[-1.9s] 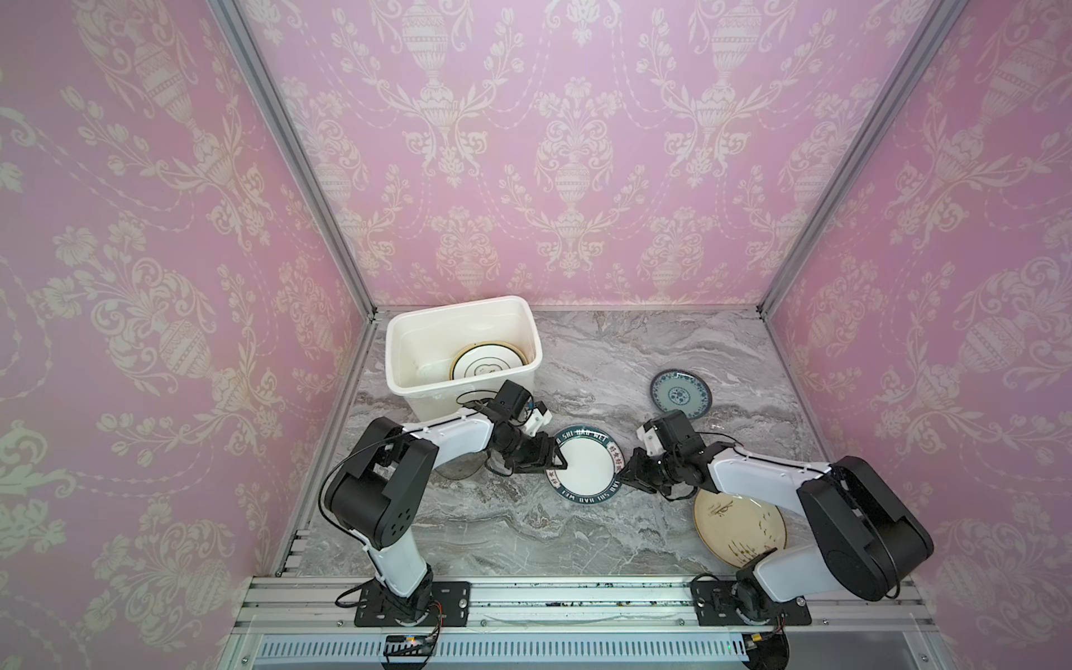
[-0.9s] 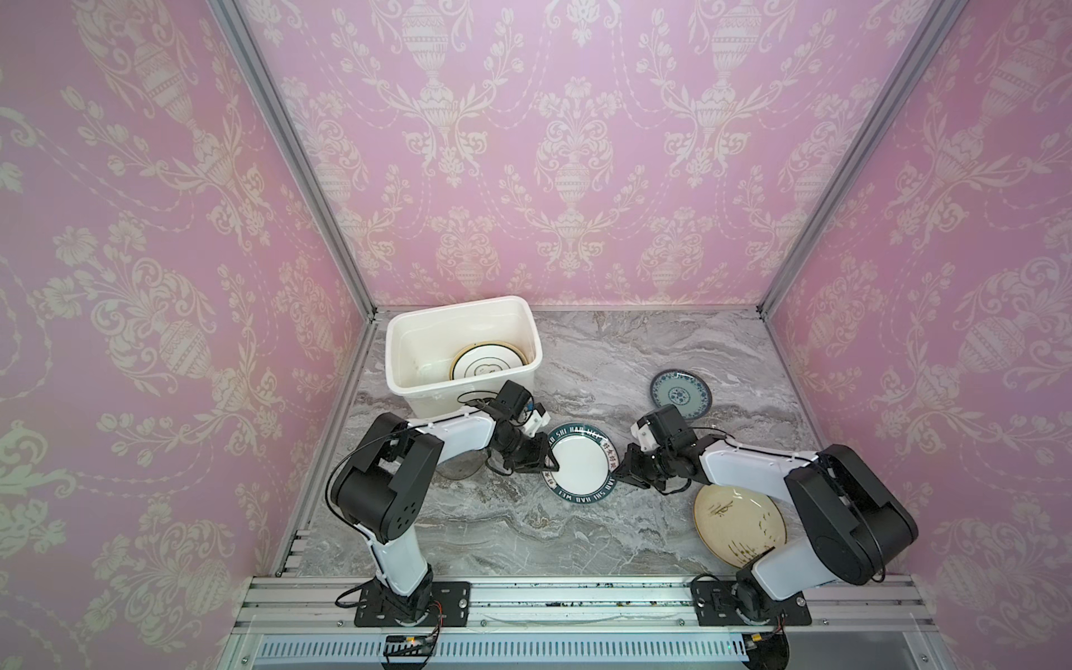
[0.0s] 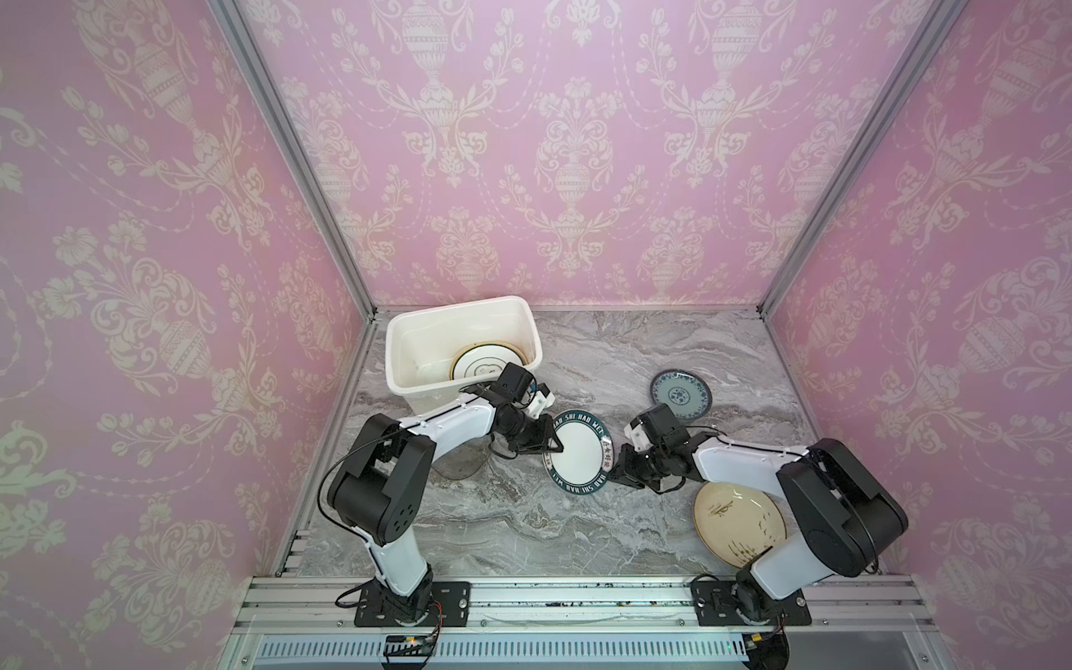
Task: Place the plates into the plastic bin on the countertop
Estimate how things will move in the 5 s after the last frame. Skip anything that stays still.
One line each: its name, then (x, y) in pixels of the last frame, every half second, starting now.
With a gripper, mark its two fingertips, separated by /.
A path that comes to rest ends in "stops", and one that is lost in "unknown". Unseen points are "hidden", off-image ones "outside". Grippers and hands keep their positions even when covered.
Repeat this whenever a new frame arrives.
white plate with green lettered rim: (580, 452) (578, 449) (585, 428) (590, 389) (513, 334) (476, 319) (477, 336) (488, 341) (491, 347) (491, 355) (490, 359)
robot's left gripper: (558, 451)/(563, 450) (562, 446)/(566, 445) (566, 434)/(569, 434) (572, 386)/(575, 386) (513, 323)/(517, 322) (449, 325)/(452, 323) (463, 342)/(465, 340) (477, 345)/(479, 342) (480, 352)/(482, 350) (482, 361)/(484, 358) (480, 369)/(490, 359)
robot's right gripper: (607, 478)/(609, 479) (601, 483)/(603, 484) (606, 468)/(620, 473) (657, 410)/(676, 416) (663, 396)/(682, 403) (650, 391)/(669, 398) (649, 396)/(668, 403) stops

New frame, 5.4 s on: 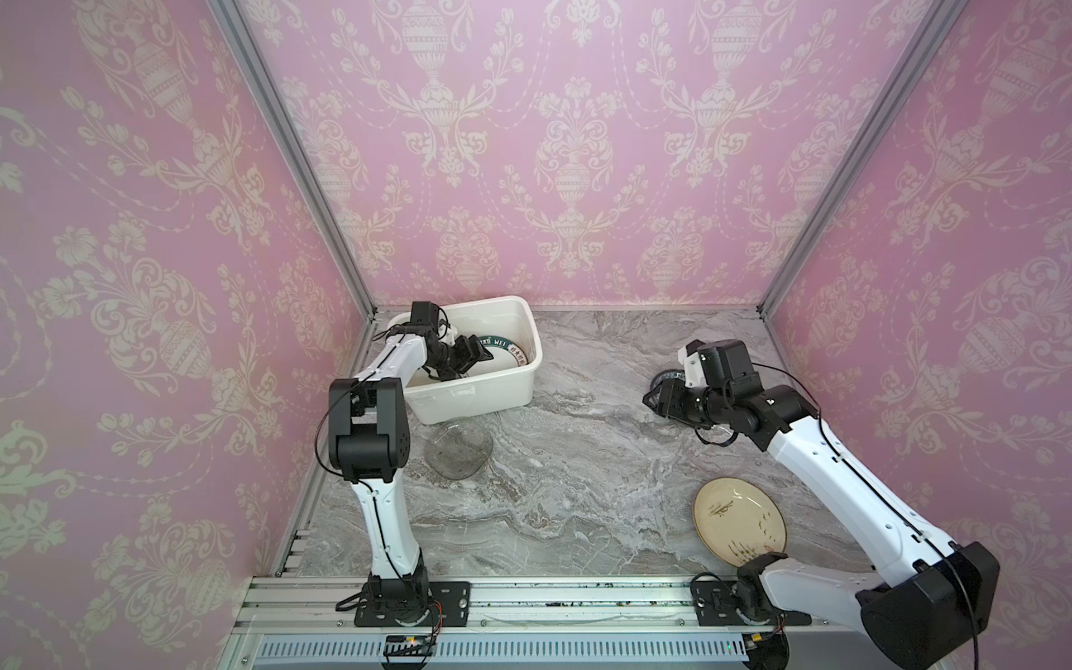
robot's left gripper: (471, 376)/(492, 357) (462, 380)/(491, 359) (459, 382)/(489, 361) (450, 368)/(481, 348) (445, 352)/(477, 330) (534, 338)/(577, 331) (591, 420)/(633, 425) (626, 476)/(668, 479) (678, 514)/(718, 522) (680, 501)/(709, 502) (686, 505)/(702, 505)
robot's right gripper: (645, 399)/(663, 406) (645, 398)/(665, 406) (659, 391)/(682, 401) (664, 389)/(687, 400) (681, 395)/(705, 408) (714, 404)/(741, 424) (745, 437)/(772, 466) (748, 438)/(773, 468) stops

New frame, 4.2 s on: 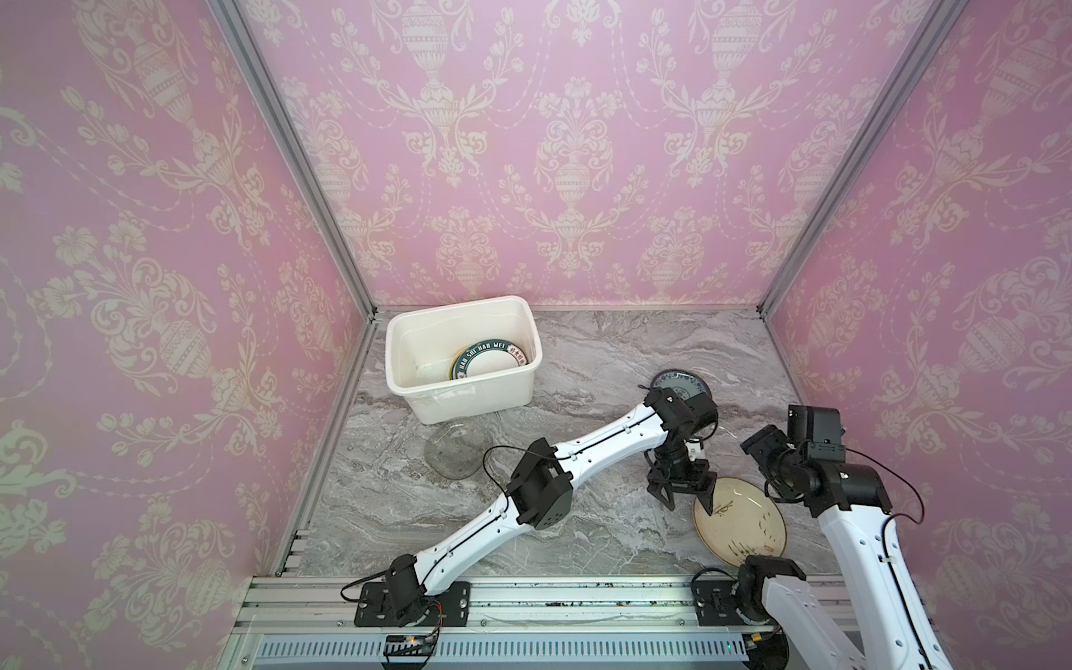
beige floral plate: (739, 523) (739, 522) (739, 521) (732, 513) (675, 492) (617, 481) (606, 479) (606, 478) (606, 475) (603, 467) (601, 461)
robot's left gripper: (674, 508)/(709, 512) (682, 504)/(707, 504) (688, 507)/(699, 506) (686, 508)/(690, 507) (637, 485)/(639, 485) (570, 477)/(573, 476) (568, 477)/(571, 477) (569, 478)/(572, 477) (569, 473)/(580, 473) (569, 466)/(579, 466) (574, 455)/(580, 455)
robot's right gripper: (750, 442)/(775, 472) (755, 437)/(779, 467) (755, 437)/(778, 467) (756, 437)/(779, 467) (750, 441)/(774, 471) (676, 473)/(696, 493) (642, 489)/(660, 502) (635, 489)/(640, 492) (637, 490)/(638, 490) (631, 485)/(632, 486) (626, 480)/(627, 481)

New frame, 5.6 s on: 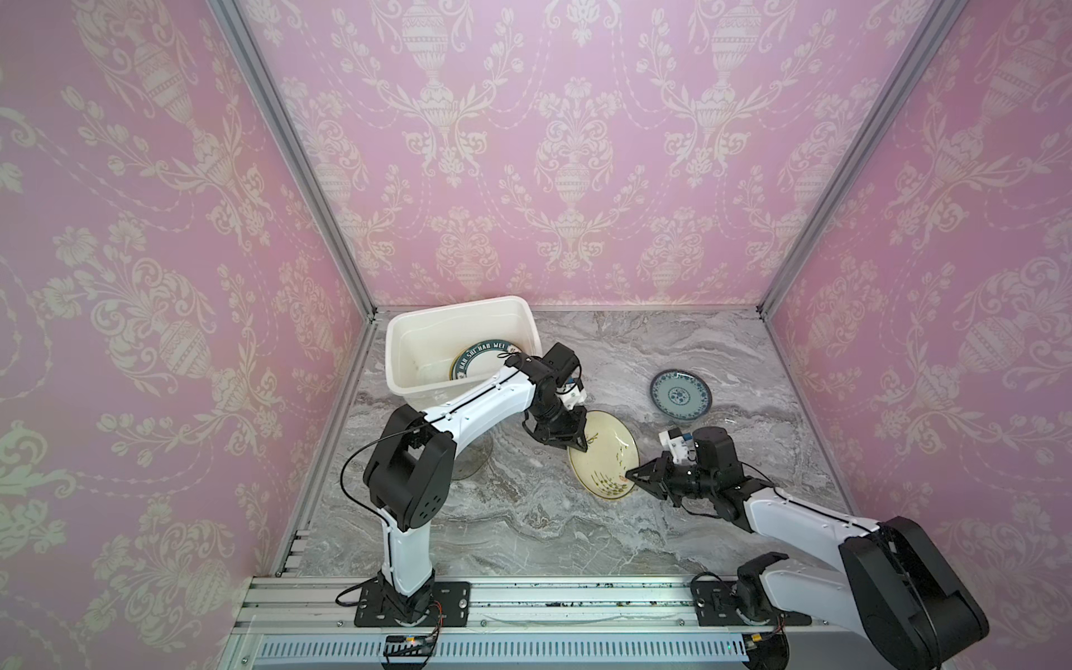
beige floral plate: (603, 454) (611, 435) (524, 332) (513, 338) (501, 345) (489, 352) (490, 358) stops
robot's left gripper: (580, 451)/(587, 451) (586, 432)/(592, 431) (503, 343)/(508, 339) (463, 350)/(467, 344) (470, 361)/(473, 356) (476, 364)/(479, 359) (480, 370)/(483, 365) (480, 383)/(488, 372) (468, 391)/(486, 373) (461, 393)/(487, 373) (446, 392)/(478, 374)
robot's right gripper: (625, 475)/(626, 476) (628, 445)/(640, 456) (656, 417)/(672, 425) (650, 429)/(666, 439) (645, 431)/(662, 441) (644, 429)/(661, 439) (644, 429)/(661, 439) (644, 428)/(661, 438) (644, 426)/(661, 437) (655, 433)/(676, 445) (675, 439)/(701, 453)

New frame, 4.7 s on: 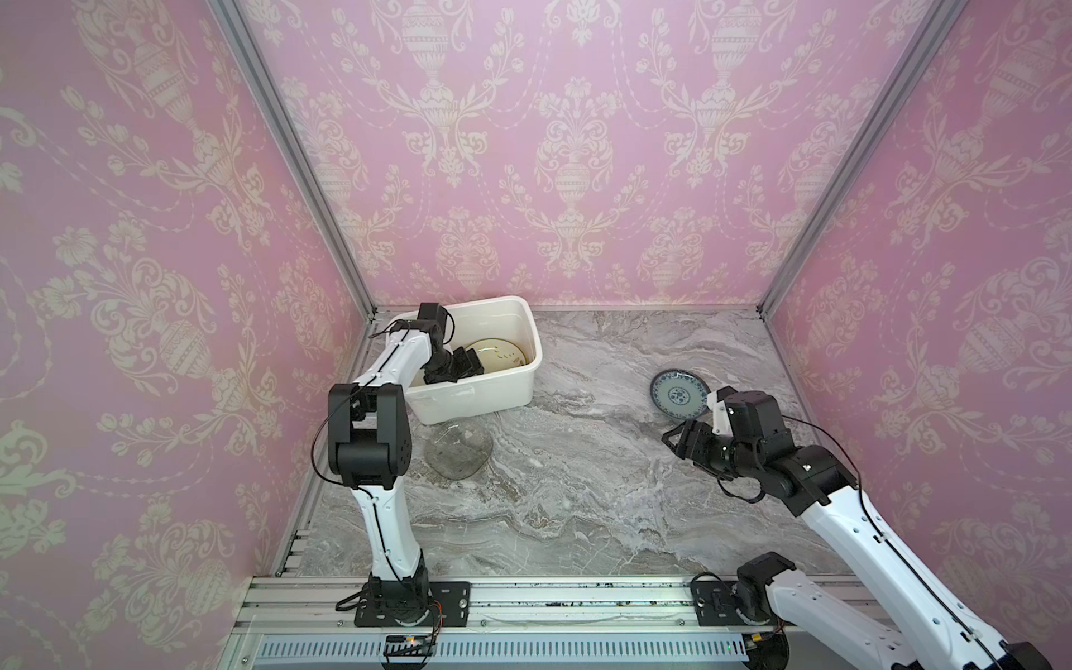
small blue patterned plate: (680, 394) (680, 394) (680, 394) (680, 394) (680, 394) (673, 394) (657, 393) (642, 390) (636, 388) stops
robot's left gripper: (454, 395)/(483, 376) (438, 386)/(473, 369) (429, 366)/(466, 348) (516, 338)/(556, 332) (589, 380)/(627, 376) (607, 400)/(642, 391) (610, 405)/(640, 394) (610, 403)/(630, 389) (611, 401)/(627, 388) stops
robot's right gripper: (664, 438)/(686, 451) (677, 430)/(704, 444) (694, 422)/(722, 439) (700, 401)/(724, 419) (693, 369)/(717, 387) (686, 376)/(710, 393) (661, 386)/(681, 397) (661, 392)/(669, 396) stops

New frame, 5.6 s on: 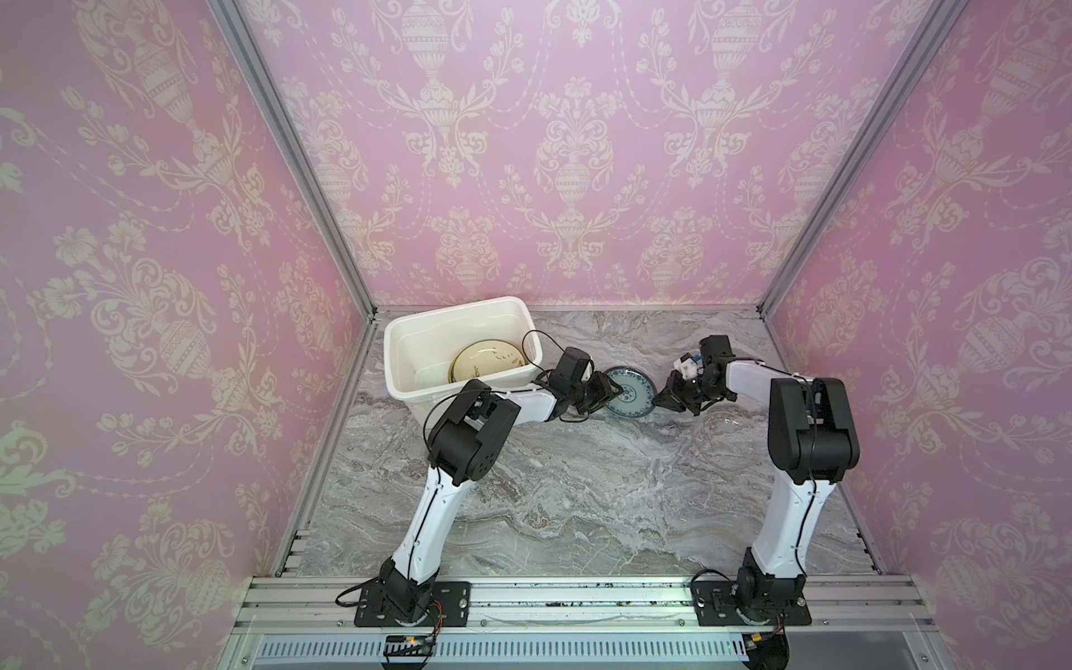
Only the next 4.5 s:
small blue patterned plate: (628, 392) (634, 388) (640, 384) (635, 353) (516, 318) (479, 342) (479, 357) (486, 365) stops
robot's left gripper: (612, 398)/(623, 390) (616, 395)/(619, 392) (629, 386)/(632, 384) (620, 353)/(623, 352) (505, 320)/(508, 318) (468, 344)/(471, 342) (472, 360)/(475, 357) (474, 370)/(481, 364) (468, 380)/(485, 365) (461, 381)/(489, 362)
robot's right gripper: (653, 402)/(653, 402) (651, 403)/(652, 404) (660, 394)/(672, 402) (700, 367)/(719, 378) (648, 461)/(665, 468) (612, 438)/(630, 444) (618, 438)/(637, 444) stops

